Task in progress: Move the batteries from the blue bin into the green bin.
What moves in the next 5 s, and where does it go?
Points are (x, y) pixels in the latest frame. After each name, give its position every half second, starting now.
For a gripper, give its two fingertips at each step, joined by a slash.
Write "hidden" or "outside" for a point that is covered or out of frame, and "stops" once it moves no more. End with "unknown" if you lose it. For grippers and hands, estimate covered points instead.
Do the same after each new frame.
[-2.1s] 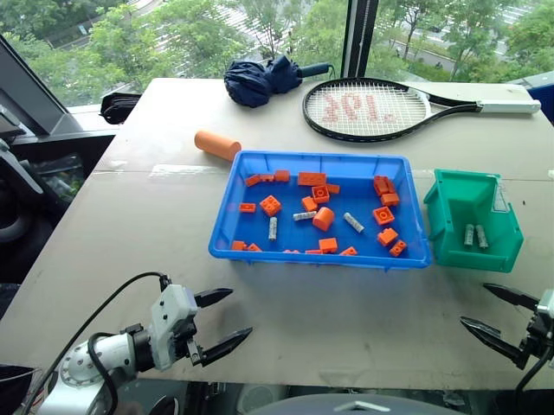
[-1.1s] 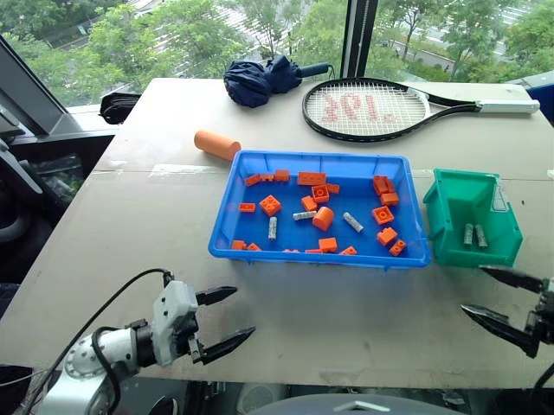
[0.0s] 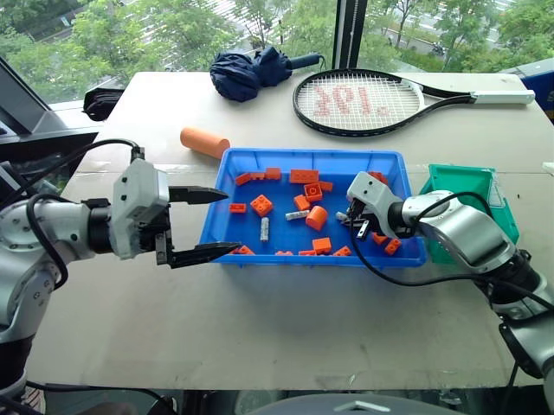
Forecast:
gray battery: (345, 220) (381, 213) (426, 204) (458, 199) (457, 199) (457, 199) (457, 200) hidden (459, 199) hidden hidden
gray battery: (297, 214) (295, 214) (291, 214) (291, 214) (289, 214) (289, 214) (286, 199) (350, 172) (436, 192) (449, 203) (450, 198)
short orange cylinder block: (317, 218) (314, 217) (310, 216) (310, 216) (308, 216) (313, 219) (321, 223) (323, 223) (321, 223) (324, 223) (327, 222)
left gripper: (229, 195)/(241, 245) (231, 188)/(244, 235) (229, 185)/(243, 229) (208, 187)/(223, 228) (188, 195)/(205, 234) (178, 203)/(195, 242) (182, 197)/(199, 239) (226, 171)/(239, 217) (266, 159)/(272, 210) (248, 163)/(256, 207) (247, 180)/(247, 217)
right gripper: (347, 214)/(340, 223) (364, 200)/(358, 208) (385, 183)/(379, 189) (358, 172)/(340, 196) (306, 196)/(298, 217) (285, 207)/(282, 222) (282, 195)/(280, 205) (343, 166)/(338, 176) (434, 178)/(430, 183) (435, 189)/(421, 207) (420, 193)/(398, 224)

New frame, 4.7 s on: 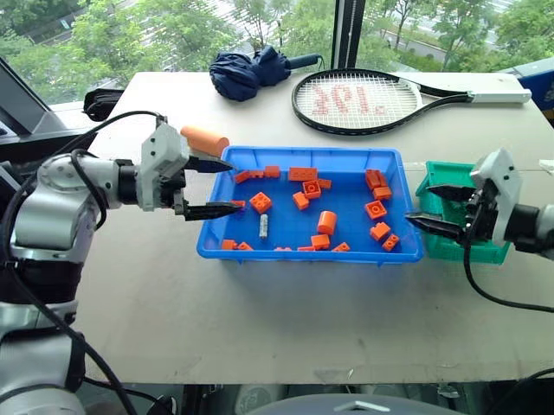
gray battery: (264, 226) (264, 226) (266, 225) (277, 221) (281, 220) (280, 220) (282, 222) (328, 200) (350, 191) (338, 199) (337, 199)
square orange toy brick: (261, 202) (257, 202) (256, 200) (257, 200) (256, 200) (255, 200) hidden (257, 199) hidden (248, 201) (249, 200)
left gripper: (234, 167)/(243, 207) (256, 188)/(249, 224) (271, 200)/(253, 228) (278, 208)/(273, 220) (280, 208)/(280, 213) (282, 207)/(277, 223) (285, 215)/(280, 230) (330, 196)/(330, 206) (353, 190)/(354, 197) (342, 154)/(340, 185) (310, 156)/(312, 194)
right gripper: (426, 188)/(404, 216) (416, 197)/(394, 230) (407, 199)/(385, 235) (401, 202)/(378, 238) (402, 202)/(378, 237) (405, 204)/(380, 238) (408, 209)/(383, 244) (433, 206)/(406, 240) (454, 200)/(422, 233) (435, 189)/(404, 221) (404, 187)/(381, 213)

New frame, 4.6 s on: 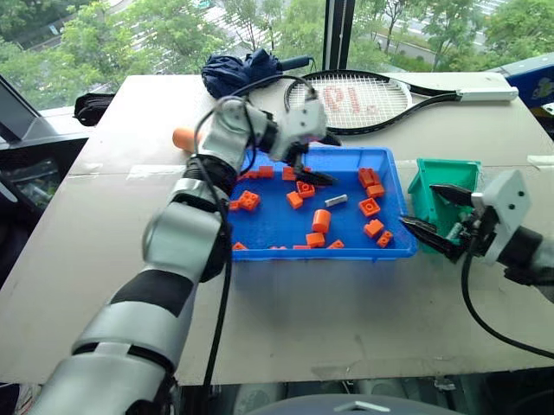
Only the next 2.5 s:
gray battery: (336, 201) (337, 198) (339, 196) (354, 183) (460, 180) (466, 210)
left gripper: (340, 144)/(337, 182) (303, 160)/(306, 198) (265, 175)/(275, 214) (245, 185)/(258, 227) (318, 172)/(325, 221) (332, 167)/(340, 216)
right gripper: (429, 186)/(399, 218) (398, 187)/(377, 212) (366, 188)/(355, 206) (354, 179)/(350, 190) (461, 178)/(453, 187) (498, 176)/(466, 194)

